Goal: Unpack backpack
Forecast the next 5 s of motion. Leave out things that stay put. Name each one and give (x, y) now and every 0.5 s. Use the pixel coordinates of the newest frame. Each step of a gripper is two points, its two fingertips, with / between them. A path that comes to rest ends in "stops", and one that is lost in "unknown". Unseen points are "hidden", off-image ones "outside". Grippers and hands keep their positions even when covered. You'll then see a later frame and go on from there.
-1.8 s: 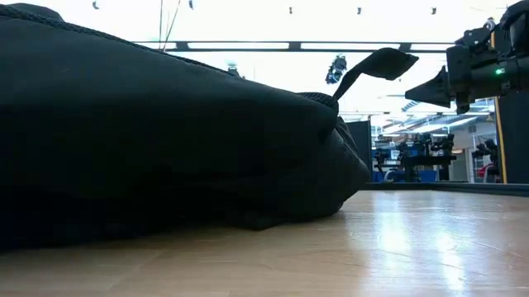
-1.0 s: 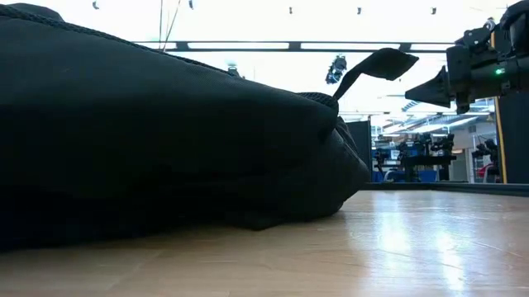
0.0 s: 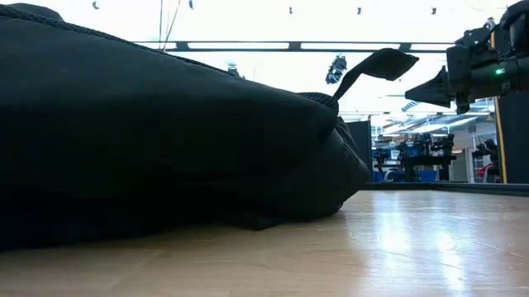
robot's left gripper: (160, 94)/(160, 94) (160, 94)/(160, 94) (160, 93)/(160, 93) (160, 69)/(160, 69) (154, 1)/(154, 1) (171, 7)/(171, 7) (123, 30)/(123, 30) outside outside outside outside

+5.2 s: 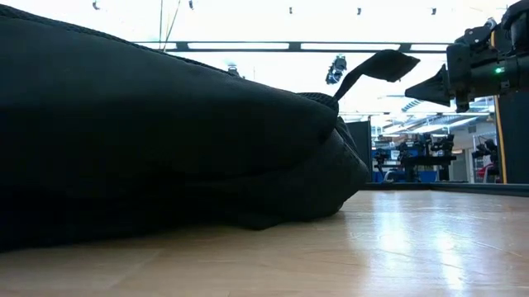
black backpack: (157, 139) (157, 139) (157, 147) (193, 136) (231, 124) (262, 117) (280, 123) (298, 128) (307, 131) (299, 130) (291, 128)
robot's left gripper: outside outside outside outside (94, 46)/(93, 46) outside outside outside (256, 15)/(256, 15) (254, 32)/(254, 32) (248, 50)/(248, 50)
robot's right gripper: (405, 93)/(405, 93) (405, 93)/(405, 93) (405, 93)/(405, 93) (405, 91)/(405, 91) (405, 91)/(405, 91) (405, 90)/(405, 90) (405, 90)/(405, 90) (405, 87)/(405, 88) (408, 42)/(408, 42) outside outside

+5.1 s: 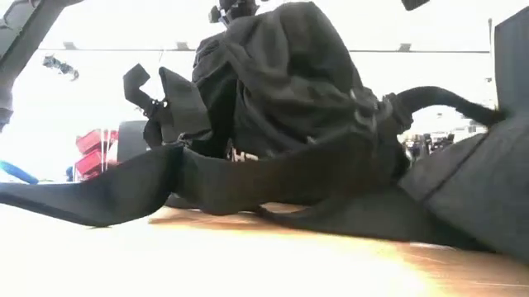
black backpack: (289, 128) (287, 131) (286, 133) (282, 127) (270, 103) (260, 82) (272, 97) (264, 114) (244, 133) (230, 145) (229, 145)
robot's left gripper: (248, 50)/(248, 50) (248, 50)/(248, 50) (248, 50)/(248, 50) (251, 43)/(251, 43) outside outside (197, 28)/(197, 28) (167, 83)/(167, 83) (173, 115)/(173, 114) (194, 35)/(191, 22) (155, 44)/(143, 38)
robot's right gripper: outside outside (284, 65)/(311, 55) (299, 100)/(300, 99) outside outside outside (314, 59)/(314, 59) (305, 125)/(305, 125) (303, 122)/(303, 122) (301, 117)/(301, 117)

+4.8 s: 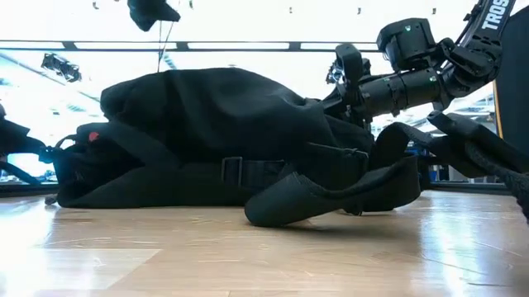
black backpack: (229, 145) (229, 145) (228, 145) (226, 144) (213, 131) (186, 103) (197, 122) (227, 150) (233, 152) (239, 154) (235, 156)
robot's left gripper: (178, 19)/(171, 6) (139, 84)/(119, 92) (122, 131)/(90, 160) (135, 132)/(125, 147) (141, 77)/(141, 77) outside (150, 30)/(150, 30) (115, 121)/(115, 121) (112, 112)/(112, 112) (172, 45)/(173, 41) (154, 28)/(150, 22)
robot's right gripper: (301, 118)/(302, 118) (301, 117)/(301, 117) (301, 116)/(301, 116) (300, 111)/(300, 111) (299, 107)/(299, 107) (279, 65)/(279, 65) (285, 114)/(285, 114) (331, 172)/(331, 172) (363, 187)/(365, 188) (342, 137)/(344, 140) (320, 40)/(320, 46)

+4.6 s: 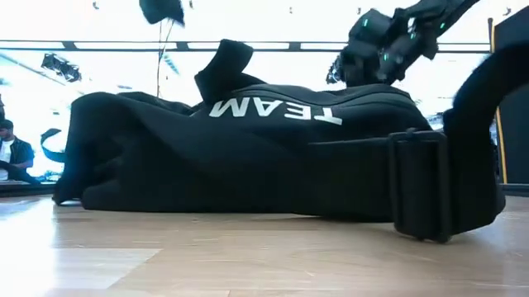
black backpack: (240, 154) (234, 157) (229, 159) (224, 161) stops
robot's left gripper: (191, 19)/(190, 12) (144, 39)/(139, 34) (141, 53)/(139, 56) (98, 87)/(98, 86) (109, 91)/(110, 91) (109, 107)/(109, 107) (113, 103)/(113, 103) (130, 110)/(130, 110) (159, 53)/(159, 53) (192, 78)/(192, 78) (138, 82)/(138, 82)
robot's right gripper: (333, 116)/(335, 120) (319, 35)/(318, 42) (293, 89)/(293, 92) (270, 112)/(272, 114) (277, 124)/(278, 124) (281, 123)/(282, 123) (285, 127)/(286, 127) (284, 127)/(286, 127) (283, 126)/(285, 126) (280, 121)/(282, 122) (280, 120)/(281, 120)

